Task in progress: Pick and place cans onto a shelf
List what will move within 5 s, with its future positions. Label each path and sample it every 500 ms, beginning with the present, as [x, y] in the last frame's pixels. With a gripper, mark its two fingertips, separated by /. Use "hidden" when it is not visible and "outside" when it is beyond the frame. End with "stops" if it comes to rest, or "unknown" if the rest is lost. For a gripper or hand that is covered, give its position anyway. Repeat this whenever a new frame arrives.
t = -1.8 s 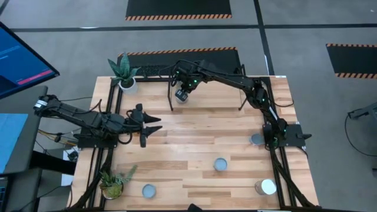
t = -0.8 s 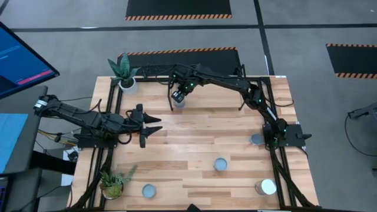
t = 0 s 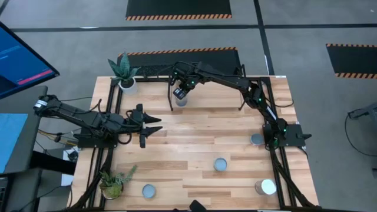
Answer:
short silver can: [149, 191] [149, 191] [149, 191] [149, 191] [149, 191] [149, 191] hidden hidden hidden hidden [211, 135]
robot's left gripper: [162, 120]/[162, 127] [161, 122]/[162, 128] [136, 124]/[137, 127] [129, 123]/[129, 123] [136, 126]/[136, 126] [153, 126]/[153, 126] [142, 159]/[142, 159] [137, 193]/[137, 193] [148, 190]/[148, 190] [159, 173]/[159, 173] [152, 158]/[152, 158]
robot's right gripper: [183, 89]/[185, 87] [181, 93]/[183, 91] [204, 107]/[206, 104] [208, 111]/[210, 108] [209, 111]/[211, 108] [211, 112]/[212, 109] [211, 106]/[213, 103] [215, 109]/[216, 105] [225, 118]/[226, 114] [231, 132]/[231, 128] [238, 164]/[240, 162]

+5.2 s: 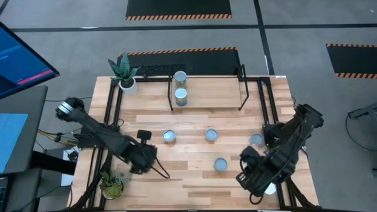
short silver can: [211, 135] [211, 135] [211, 135] [211, 135] [207, 131] [200, 124] stops
tall can with pale label: [266, 187] hidden hidden hidden [217, 133] hidden hidden hidden [209, 127] stops
robot's left gripper: [149, 152]/[149, 152] [151, 143]/[151, 143] [157, 138]/[157, 138] [157, 138]/[157, 138] [157, 137]/[157, 137] [158, 137]/[158, 137] [159, 137]/[159, 138] [161, 125]/[163, 130] stops
robot's right gripper: [249, 170]/[251, 168] [272, 190]/[275, 188] [281, 198]/[282, 195] [263, 189]/[265, 187] [228, 148]/[230, 147] [209, 134]/[211, 132] [206, 131]/[211, 125] [218, 119]/[225, 112] [214, 122]/[219, 115] [212, 124]/[216, 119] [213, 121]/[214, 121]

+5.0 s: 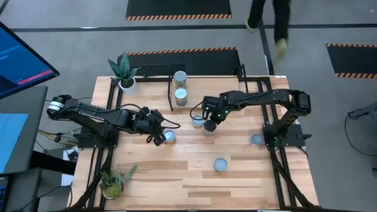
short silver can: [198, 122] [193, 119] [191, 118] stops
tall can with pale label: [209, 128] [206, 104] [203, 88] [198, 84] [197, 86] [197, 89] [197, 89] [197, 90] [197, 88] [197, 85] [197, 84]
robot's right gripper: [213, 121]/[214, 121] [207, 102]/[207, 102] [209, 80]/[209, 80] [201, 76]/[201, 76] [199, 81]/[200, 81] [200, 77]/[201, 75] [201, 96]/[203, 94] [202, 98]/[203, 96] [198, 94]/[199, 92] [198, 88]/[199, 86] [194, 90]/[196, 88]

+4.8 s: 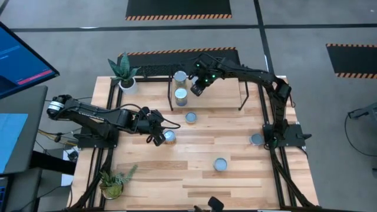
robot's right gripper: [195, 87]/[196, 86] [198, 96]/[200, 94] [204, 96]/[205, 94] [209, 98]/[211, 96] [209, 96]/[211, 95] [208, 102]/[210, 100] [211, 106]/[212, 104] [213, 114]/[215, 112] [216, 126]/[217, 124] [223, 140]/[225, 138] [211, 105]/[212, 103]

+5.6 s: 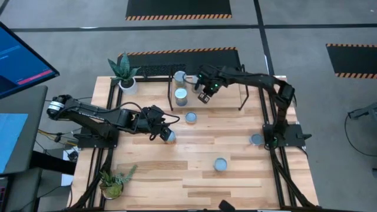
robot's right gripper: [206, 94]/[207, 92] [203, 86]/[205, 84] [201, 82]/[203, 81] [200, 91]/[201, 90] [193, 91]/[194, 89] [194, 87]/[196, 86] [194, 85]/[195, 83] [203, 104]/[204, 103] [230, 126]/[232, 124] [248, 135]/[250, 134] [248, 141]/[253, 137]

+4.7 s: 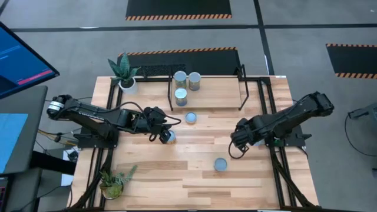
short silver can: [256, 140] hidden hidden hidden hidden hidden hidden hidden hidden hidden [230, 86]
robot's right gripper: [251, 138]/[253, 136] [249, 142]/[256, 137] [251, 144]/[257, 139] [249, 144]/[253, 142] [232, 140]/[232, 139] [222, 98]/[222, 98] [227, 90]/[227, 90] [226, 87]/[226, 86] [227, 88]/[227, 86] [227, 89]/[228, 88] [227, 86]/[228, 84]

